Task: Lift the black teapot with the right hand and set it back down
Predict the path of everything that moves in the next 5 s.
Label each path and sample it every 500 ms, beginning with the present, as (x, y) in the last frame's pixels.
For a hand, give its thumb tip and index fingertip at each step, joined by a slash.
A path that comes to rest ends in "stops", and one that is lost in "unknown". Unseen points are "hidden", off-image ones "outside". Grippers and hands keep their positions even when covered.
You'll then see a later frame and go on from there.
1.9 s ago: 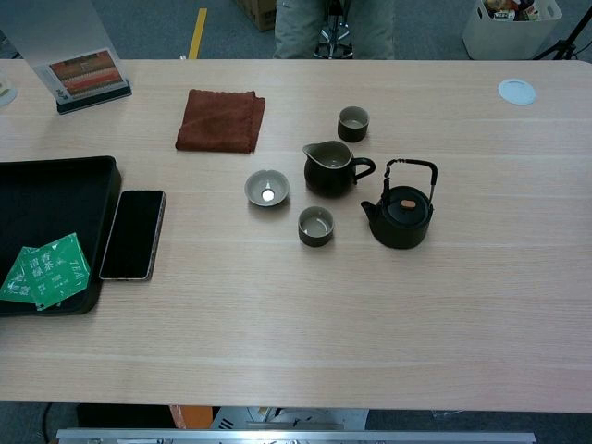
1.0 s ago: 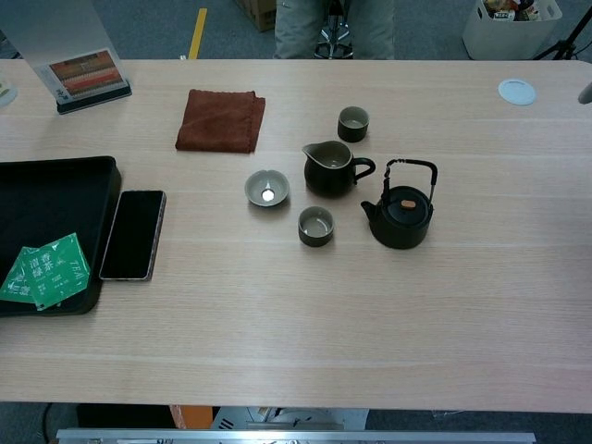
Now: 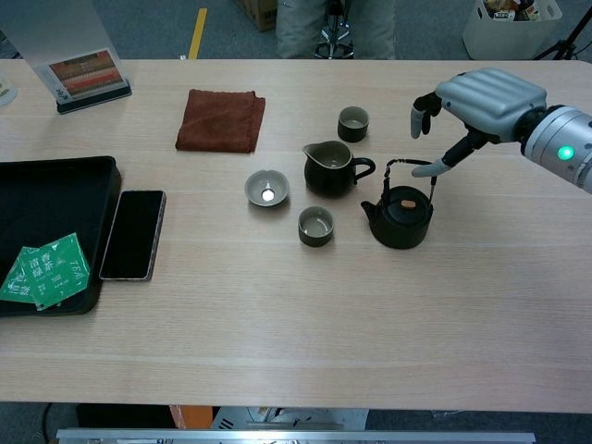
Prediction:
black teapot: (401, 211) (401, 211) (401, 211) (404, 224) stops
right robot hand: (413, 173)/(415, 137) (394, 182)/(398, 150) (390, 196)/(393, 164) (392, 207)/(394, 175) (399, 214)/(400, 182) (405, 230)/(404, 197) (404, 236)/(406, 207) (402, 227)/(409, 208) (401, 217)/(413, 206) (403, 204)/(415, 198) (402, 196)/(415, 194)
human hand on the left: outside outside (292, 6)/(287, 15) (302, 15)/(306, 24) (297, 16)/(302, 26) outside outside outside outside outside outside

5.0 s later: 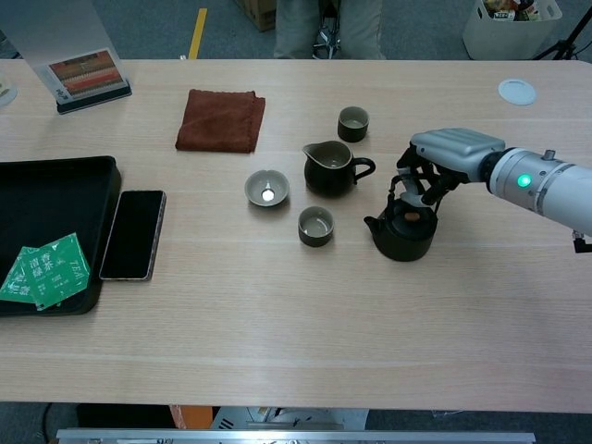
black teapot: (404, 224) (400, 224) (397, 222) (395, 220) (390, 212) (387, 190) (400, 172) (408, 163) (416, 142) (430, 133) (440, 122)
right robot hand: (401, 195)/(415, 194) (392, 199)/(407, 197) (387, 204)/(403, 198) (385, 215)/(403, 199) (381, 215)/(402, 189) (377, 191)/(394, 159) (375, 148)/(408, 138) (388, 110)/(420, 123) (405, 83)/(430, 101) (409, 66)/(438, 85) (414, 61)/(442, 77)
human hand on the left: outside outside outside (266, 3)/(262, 12) (255, 2)/(254, 9) (259, 3)/(263, 8) (286, 8)/(301, 10) (296, 17)/(313, 18) (303, 21)/(322, 20) (310, 23)/(329, 27) (317, 28)/(332, 35)
human hand on the right: outside outside outside outside outside outside (319, 4)/(313, 12) (327, 1)/(325, 7) (341, 0)/(337, 4) stops

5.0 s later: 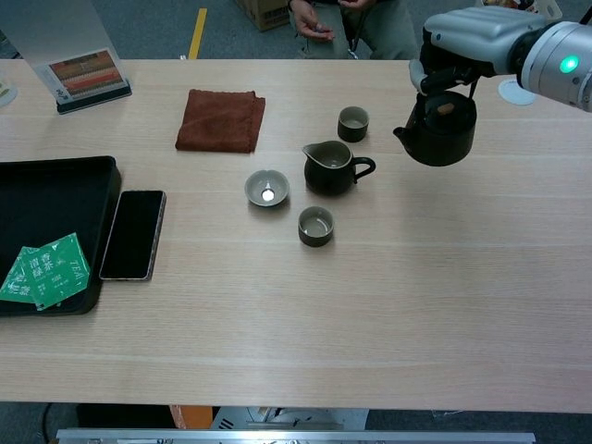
black teapot: (439, 123) (456, 102) (442, 91) (422, 86) (406, 82) (401, 78) (407, 75) (407, 80) (400, 85) (386, 108) (407, 155)
right robot hand: (413, 62)/(441, 78) (423, 49)/(450, 64) (406, 43)/(436, 54) (384, 43)/(413, 53) (364, 43)/(393, 53) (355, 42)/(384, 49) (362, 39)/(390, 47) (367, 44)/(394, 51) (369, 42)/(396, 52) (363, 55)/(391, 69) (382, 108)/(412, 119)
human hand on the left: (317, 28)/(332, 35) (314, 24)/(330, 29) (324, 2)/(334, 7) (314, 2)/(323, 9) (316, 3)/(327, 11) (325, 4)/(336, 12) (327, 4)/(338, 13) (328, 7)/(339, 15) (330, 8)/(340, 17) (327, 5)/(338, 13) (329, 3)/(340, 10)
human hand on the right: (345, 0)/(339, 4) (338, 3)/(333, 12) (325, 0)/(318, 3) (309, 0)/(301, 6) (309, 0)/(302, 6) (316, 1)/(309, 7) (319, 1)/(312, 8) (321, 2)/(315, 11) (324, 3)/(319, 12) (319, 2)/(313, 10) (322, 1)/(315, 8)

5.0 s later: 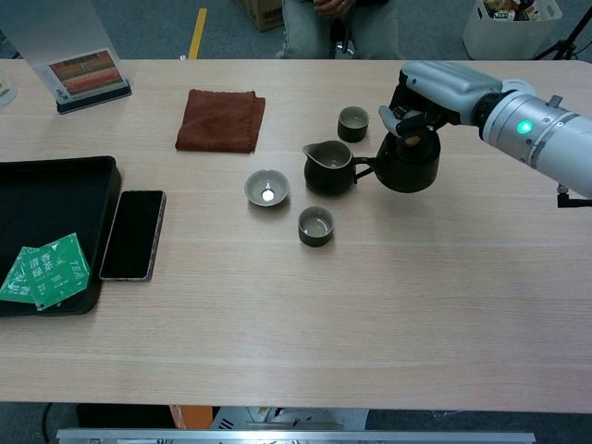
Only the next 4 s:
black teapot: (407, 155) (416, 184) (417, 199) (418, 212) (413, 217) stops
right robot hand: (382, 108)/(412, 119) (391, 146)/(419, 156) (392, 166)/(420, 175) (394, 181)/(420, 188) (393, 186)/(413, 191) (390, 191)/(393, 194) (387, 201)/(381, 185) (450, 157)/(435, 127) outside
human hand on the left: (329, 3)/(340, 10) (339, 5)/(349, 14) (328, 17)/(336, 34) (321, 14)/(329, 34) outside outside outside outside outside
human hand on the right: (322, 1)/(315, 8) (332, 3)/(326, 10) (318, 19)/(312, 35) (313, 18)/(306, 33) outside outside outside outside outside

